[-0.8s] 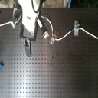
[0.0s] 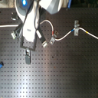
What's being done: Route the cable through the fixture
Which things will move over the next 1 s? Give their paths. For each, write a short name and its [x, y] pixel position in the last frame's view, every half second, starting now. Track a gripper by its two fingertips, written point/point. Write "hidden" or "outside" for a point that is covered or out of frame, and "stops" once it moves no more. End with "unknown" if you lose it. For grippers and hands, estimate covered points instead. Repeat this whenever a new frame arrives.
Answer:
white cable with colored bands: [52, 28] [51, 29] [50, 30]
robot's right gripper: [36, 26]/[36, 25] [31, 27]/[32, 26] [28, 29]/[28, 28]

